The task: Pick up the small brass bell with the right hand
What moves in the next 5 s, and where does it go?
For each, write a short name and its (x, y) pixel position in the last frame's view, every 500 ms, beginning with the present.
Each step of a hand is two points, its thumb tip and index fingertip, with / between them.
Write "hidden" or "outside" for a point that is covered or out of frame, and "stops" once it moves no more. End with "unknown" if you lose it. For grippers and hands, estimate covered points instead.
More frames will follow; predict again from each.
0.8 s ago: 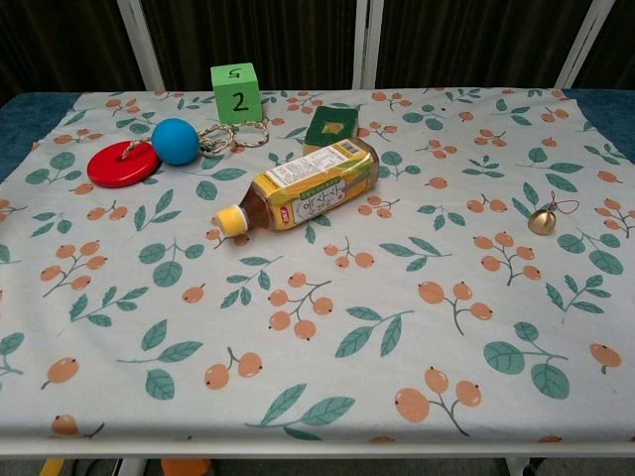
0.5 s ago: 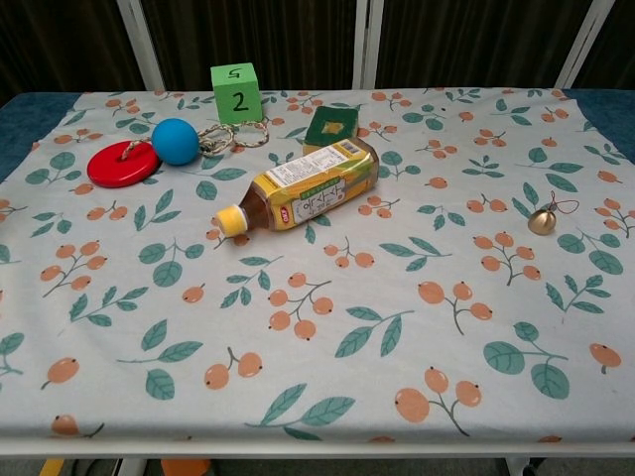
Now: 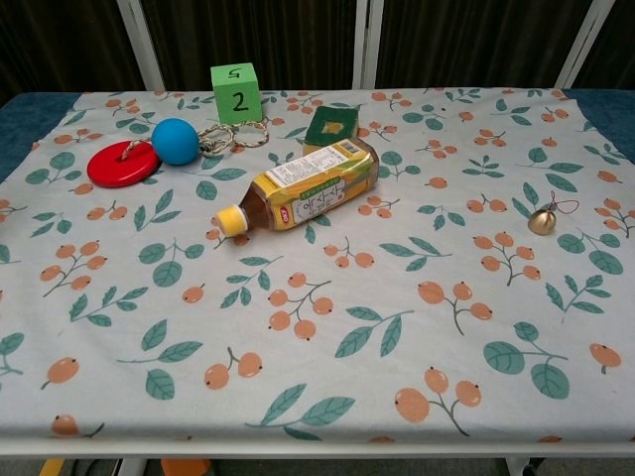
small brass bell: (542, 221) (542, 221) (542, 221) (541, 221) (541, 221) (542, 221) (542, 220) (540, 193) (573, 130) (563, 111) (574, 131)
right robot hand: outside (581, 219)/(517, 134) (563, 223)/(517, 173) (553, 222)/(524, 196) (553, 218)/(536, 202) (553, 214)/(547, 205) (553, 212)/(551, 206) (552, 185)/(552, 181) (586, 120)/(586, 114) (582, 101)/(585, 92) (591, 122)/(594, 114)

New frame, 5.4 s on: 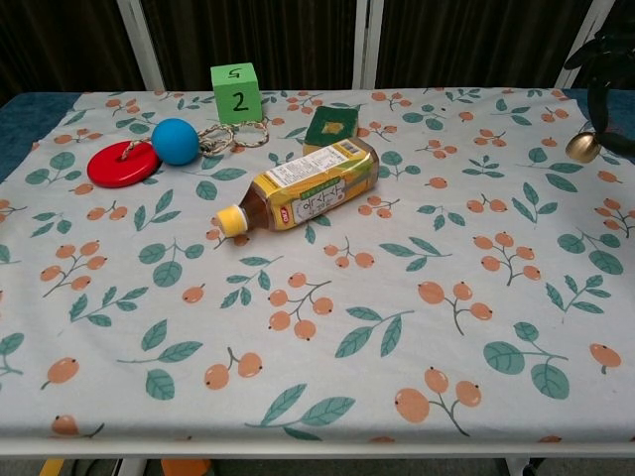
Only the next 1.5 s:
small brass bell: (583, 147) (565, 188) (538, 214) (540, 217)
right robot hand: (598, 138)/(600, 131) (579, 180)/(580, 175) (549, 206)/(550, 200) (551, 210)/(551, 204)

